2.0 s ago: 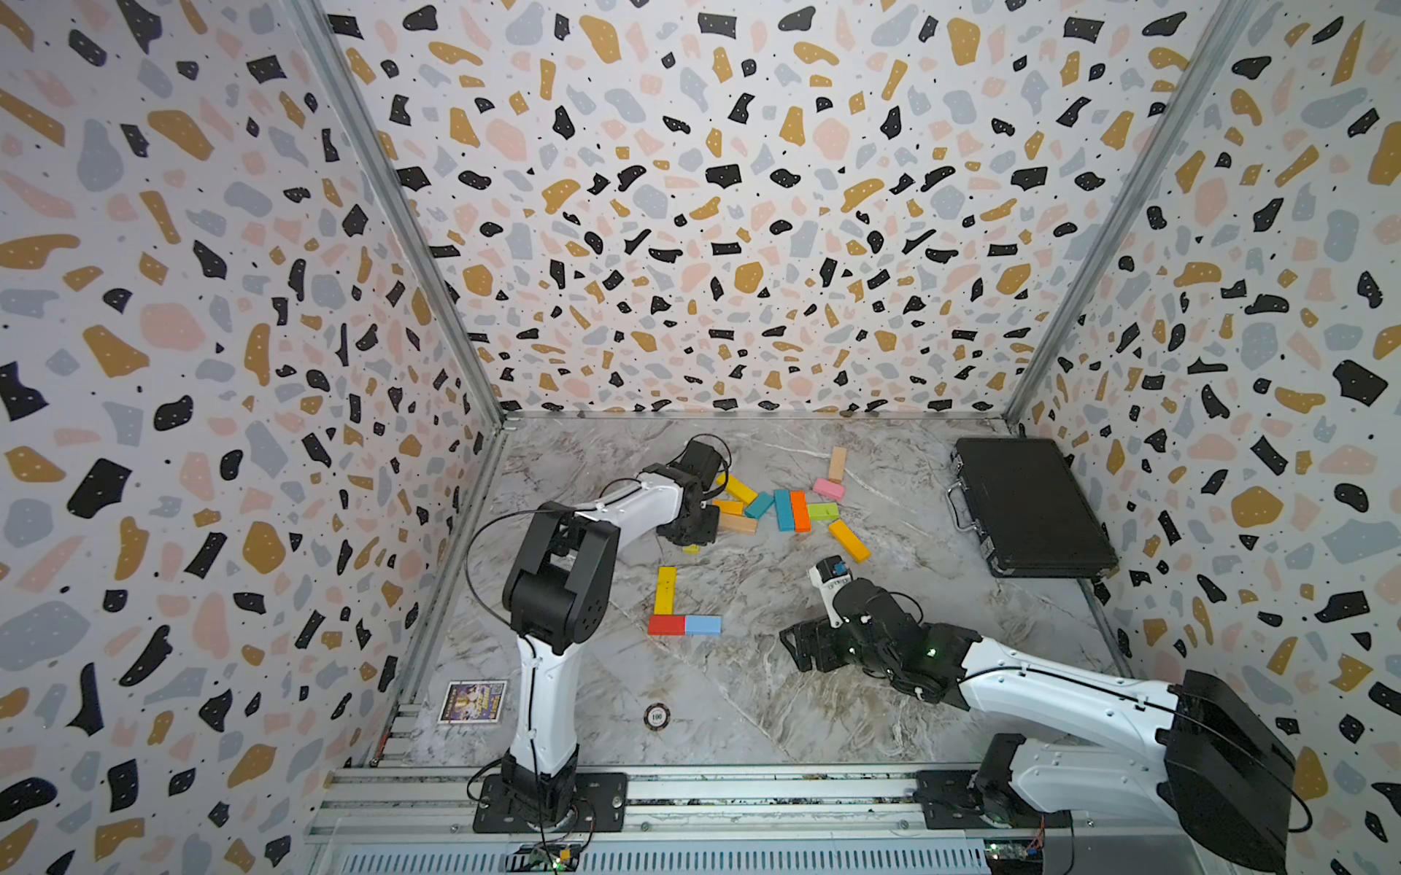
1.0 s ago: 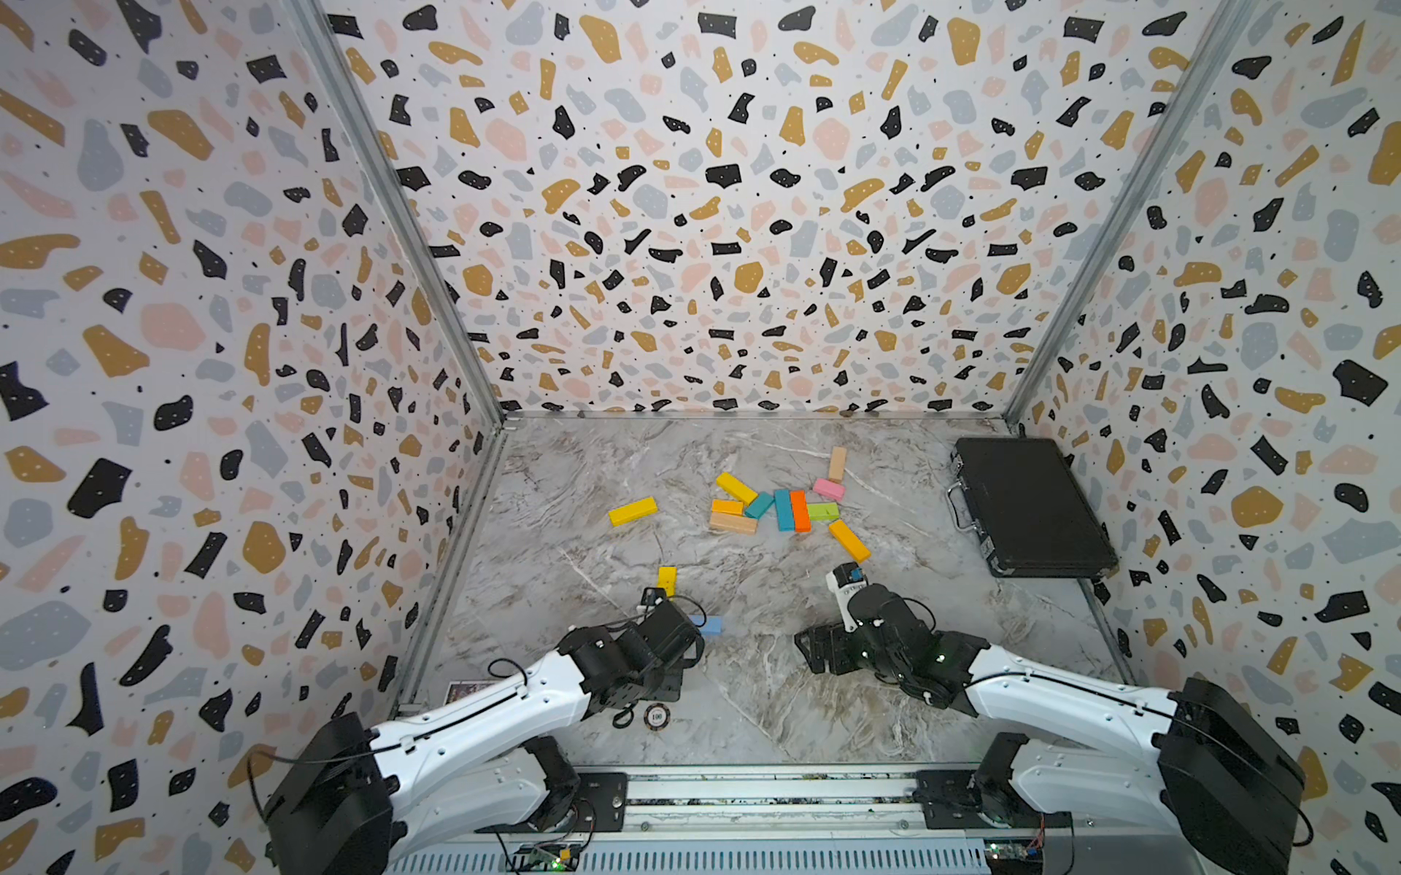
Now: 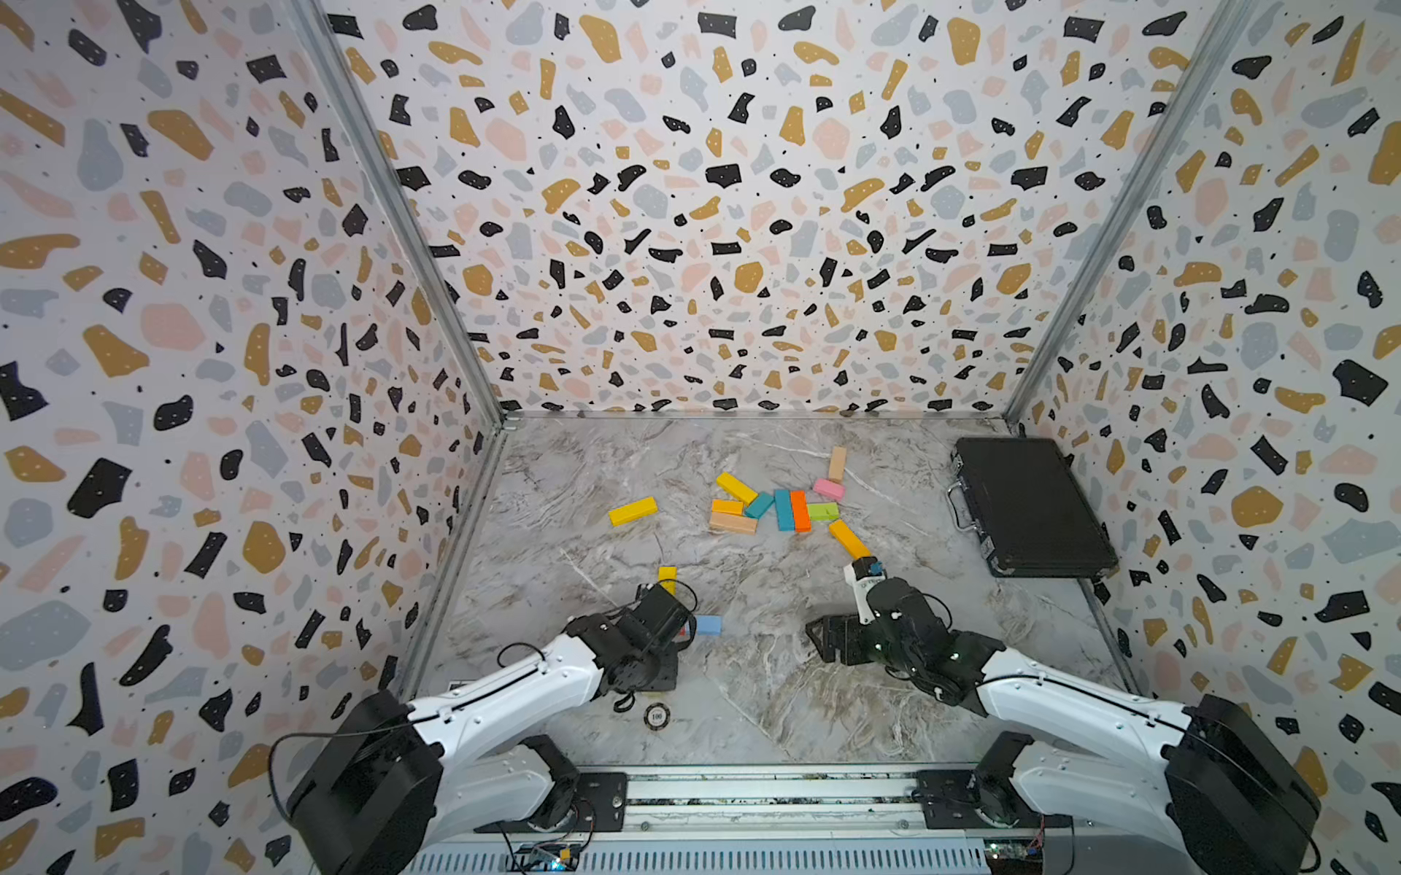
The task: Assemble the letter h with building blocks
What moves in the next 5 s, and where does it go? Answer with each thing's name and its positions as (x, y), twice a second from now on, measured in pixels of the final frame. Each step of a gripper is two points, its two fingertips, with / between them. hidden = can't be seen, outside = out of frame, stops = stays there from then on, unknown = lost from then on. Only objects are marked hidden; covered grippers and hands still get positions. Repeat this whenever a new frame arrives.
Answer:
long light-orange block: (847, 540) (847, 540) (847, 540) (847, 540) (847, 540) (847, 540) (847, 540) (847, 540) (849, 540) (852, 540) (845, 571)
robot's left gripper: (649, 671)/(663, 671) (649, 673)/(663, 674) (648, 670)/(662, 671) (649, 666)/(663, 666) (647, 665)/(662, 665) (643, 665)/(666, 665) (638, 618)/(694, 616) (612, 585)/(671, 584) (616, 607)/(673, 612) stops
robot's right gripper: (808, 624)/(849, 623) (809, 623)/(849, 623) (810, 625)/(850, 625) (811, 625)/(851, 625) (811, 626)/(851, 626) (811, 626)/(851, 626) (813, 623)/(853, 624) (813, 602)/(854, 605) (829, 528)/(872, 532) (843, 539)/(860, 539) (840, 559)/(856, 561)

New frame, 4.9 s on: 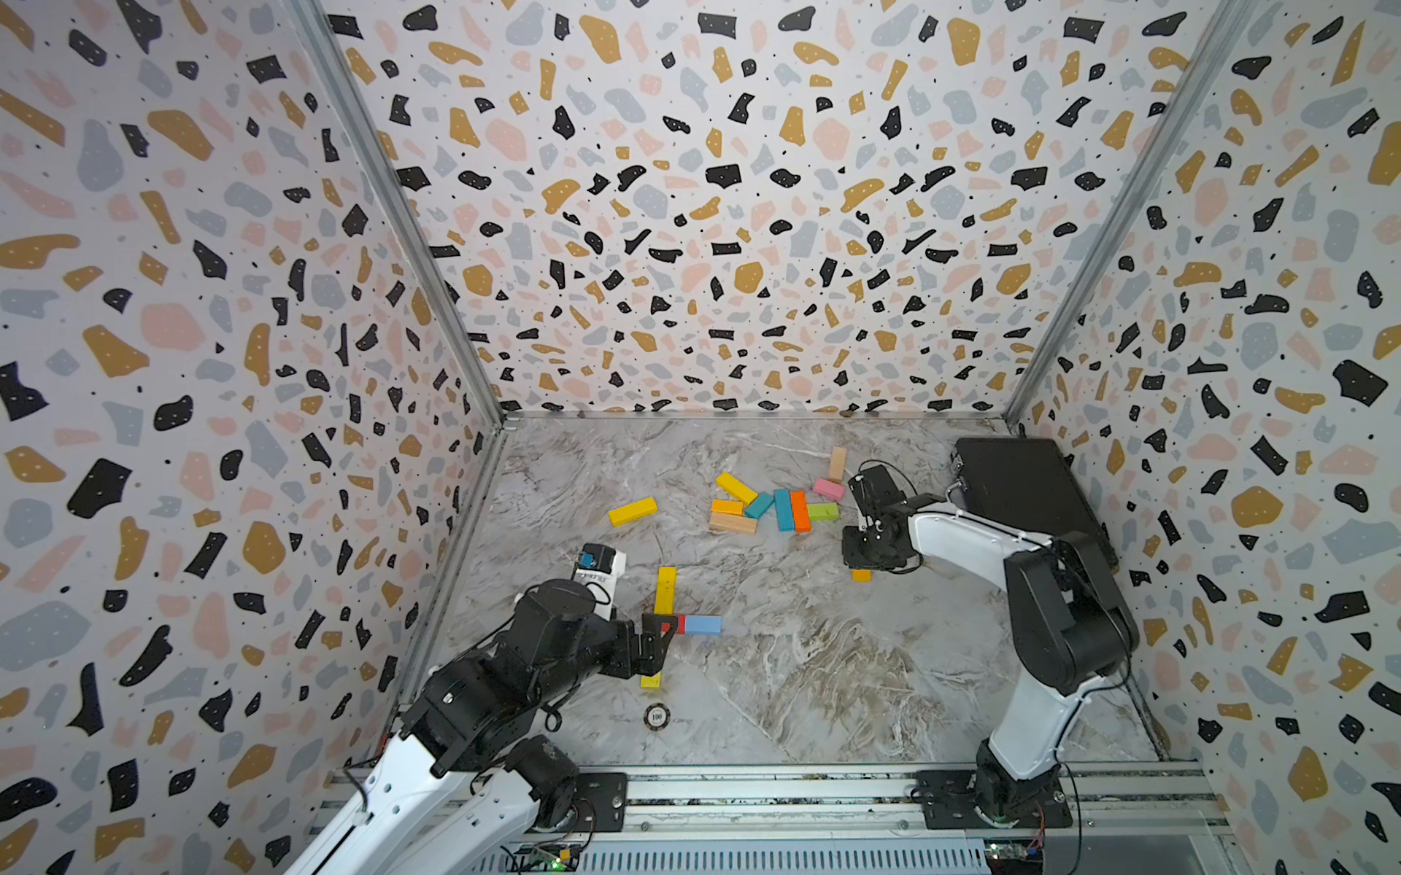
long light-orange block: (858, 558) (795, 623) hidden hidden hidden hidden (711, 675) stops
robot's left gripper: (619, 613)/(675, 621) (604, 612)/(660, 618) (577, 611)/(636, 612) (558, 613)/(618, 611) stops
robot's right gripper: (848, 556)/(863, 558) (775, 618)/(792, 619) (712, 668)/(730, 667) (702, 678)/(720, 677) (703, 680)/(721, 680) (700, 675)/(718, 676) (698, 673)/(716, 675) (695, 668)/(713, 670) (694, 667)/(712, 669) (687, 663)/(720, 666) (674, 640)/(721, 638)

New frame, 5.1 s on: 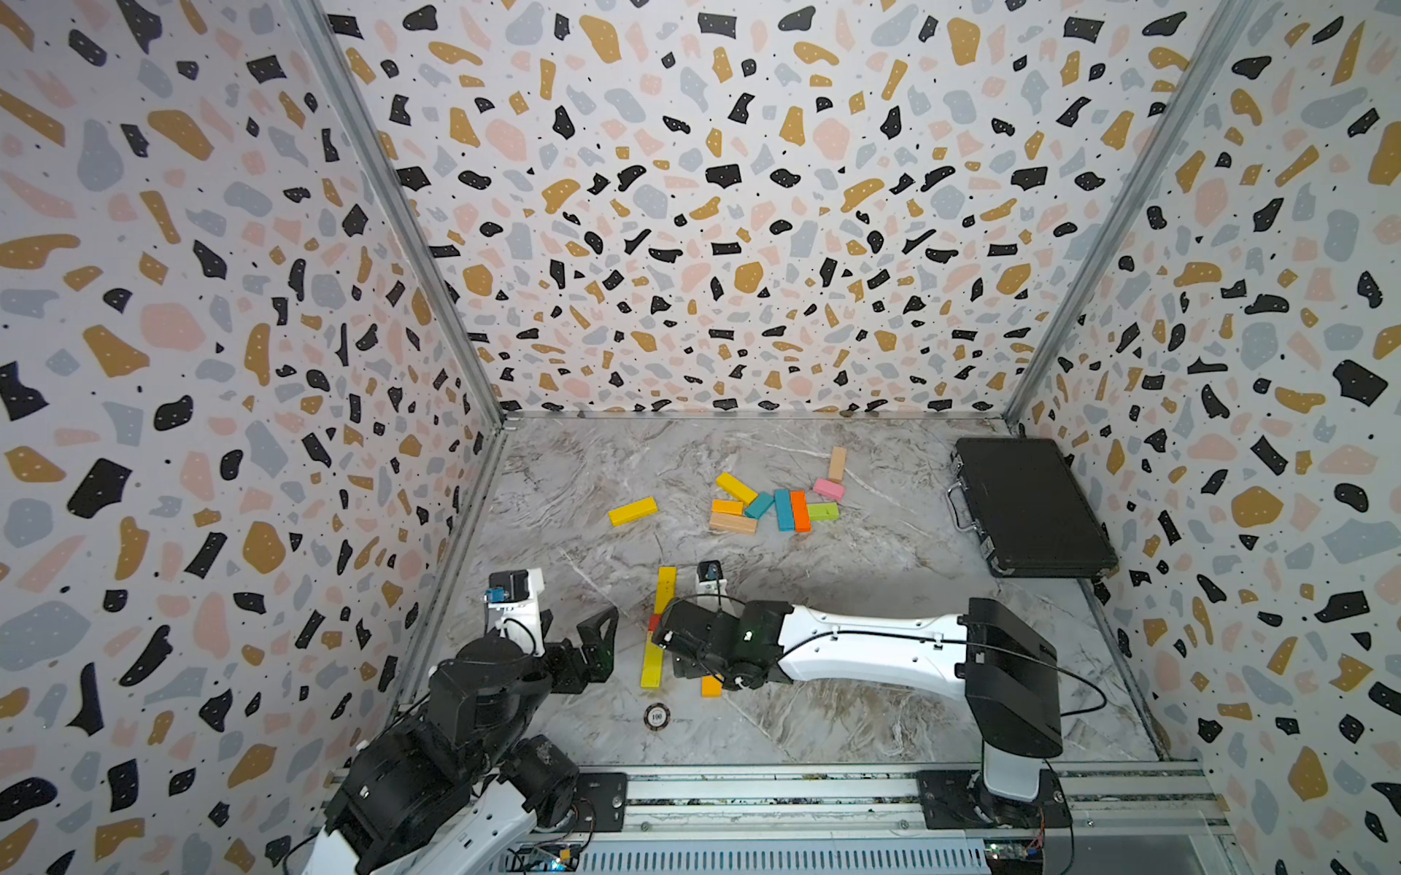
robot's left gripper: (556, 613)/(616, 610) (556, 613)/(616, 610) (556, 613)/(616, 610) (556, 613)/(616, 610) (556, 613)/(616, 610) (557, 613)/(617, 610) (589, 608)/(648, 607) (653, 581)/(704, 576) (625, 539)/(672, 522) (611, 526)/(658, 516) (606, 519)/(654, 516)
robot's right gripper: (673, 644)/(722, 640) (686, 695)/(736, 682) (696, 700)/(745, 689) (703, 698)/(750, 689) (702, 696)/(749, 687) (705, 691)/(754, 681) (754, 642)/(811, 632) (806, 604)/(858, 603) (800, 636)/(848, 633) stops

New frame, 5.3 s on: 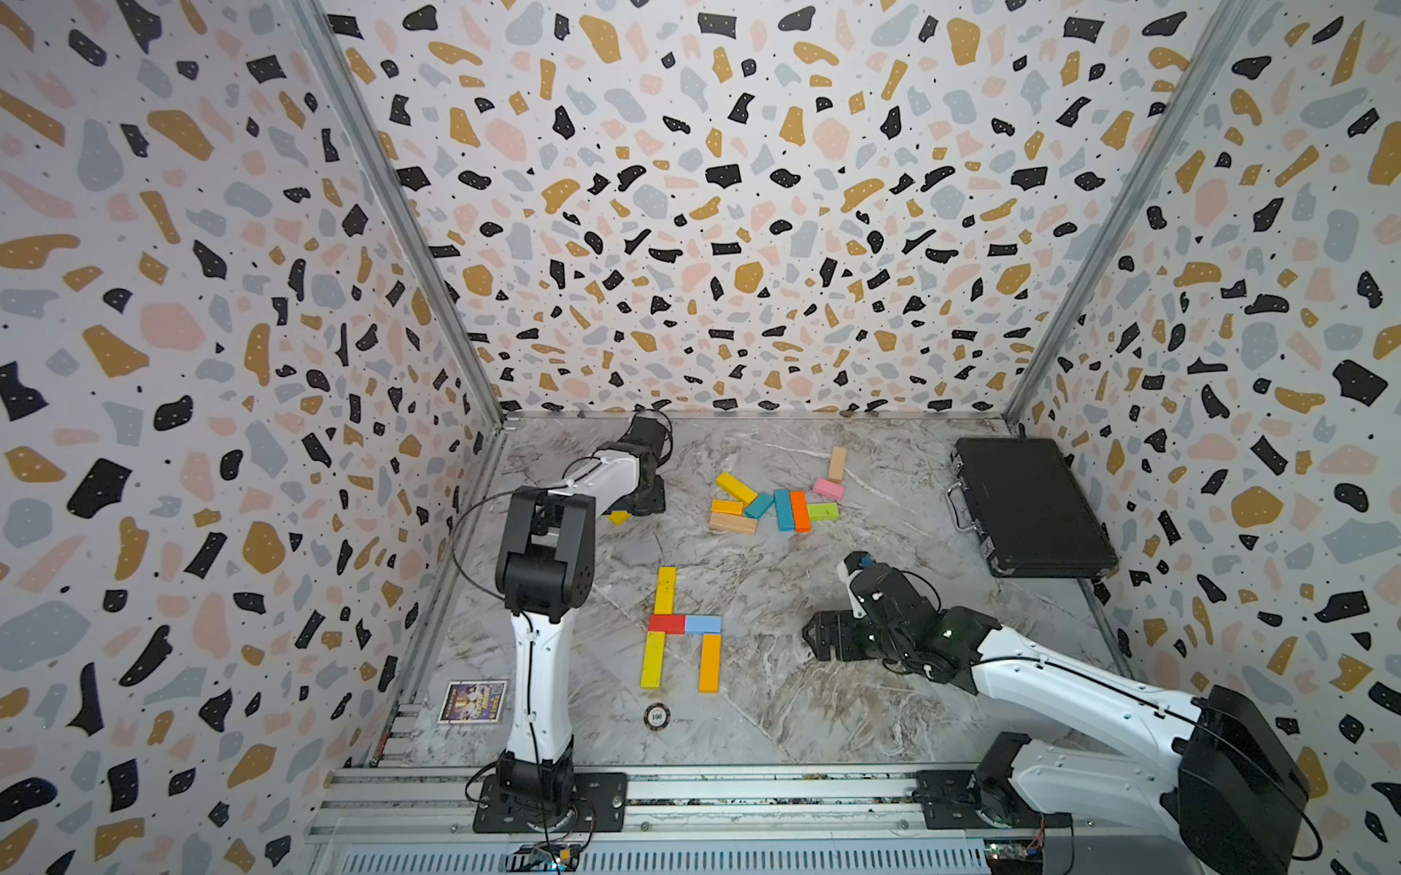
long yellow block: (633, 510) (637, 508) (651, 497) (709, 539) (757, 591) (756, 591) (755, 590) (755, 588) (755, 588) hidden hidden
robot's left gripper: (613, 506)/(648, 506) (625, 502)/(646, 501) (642, 494)/(655, 492) (717, 529)/(731, 529) (755, 580)/(769, 581) (754, 580)/(767, 581) (750, 580)/(765, 582) (745, 570)/(784, 573) (749, 566)/(797, 563) (745, 592)/(791, 587) (741, 603)/(787, 598)
robot's right gripper: (803, 628)/(850, 629) (808, 627)/(855, 629) (811, 626)/(858, 629) (839, 624)/(887, 631) (858, 632)/(908, 641) (863, 636)/(913, 646) stops

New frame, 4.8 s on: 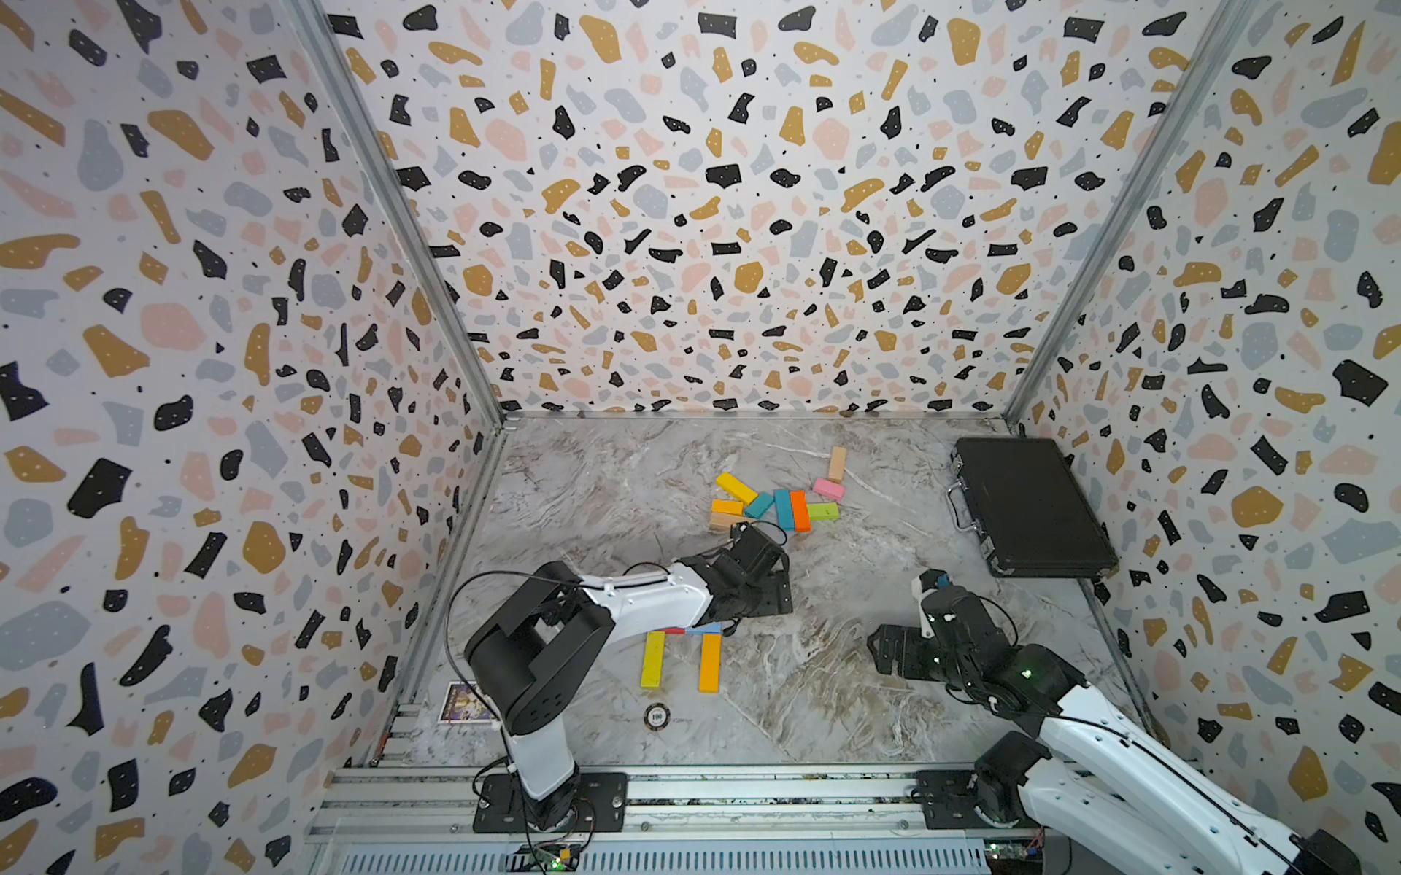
robot's left gripper: (741, 600)/(787, 595) (746, 604)/(791, 598) (738, 600)/(786, 592) (692, 503)/(747, 495) (620, 550)/(680, 550) (597, 576)/(658, 582) stops
robot's right gripper: (869, 637)/(920, 646) (871, 635)/(923, 643) (872, 634)/(924, 643) (874, 613)/(927, 624) (849, 568)/(898, 586) (845, 496)/(888, 513) (812, 493)/(849, 500) (835, 454)/(866, 464) (813, 480)/(842, 488) stops

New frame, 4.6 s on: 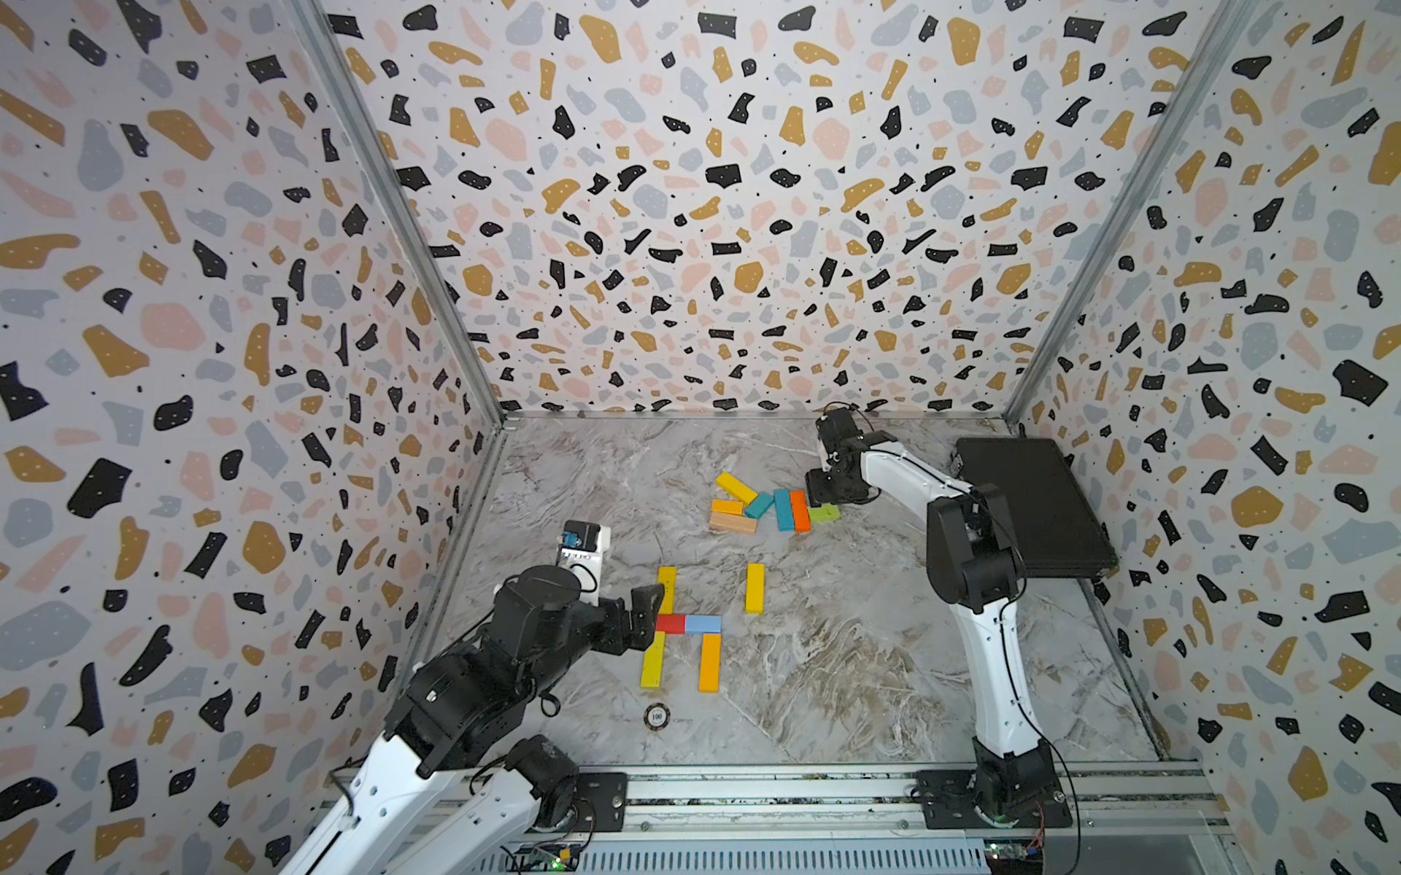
short pink block: hidden hidden hidden (808, 459) (782, 618) (778, 674) (780, 678) (781, 676) hidden hidden hidden
robot's right gripper: (813, 494)/(843, 493) (815, 491)/(836, 487) (814, 488)/(827, 485) (800, 473)/(815, 470) (783, 653)/(797, 644) (777, 701)/(791, 687) (794, 690)/(819, 672) (775, 670)/(820, 661) (758, 667)/(806, 669) (758, 666)/(806, 672) (767, 672)/(808, 680)

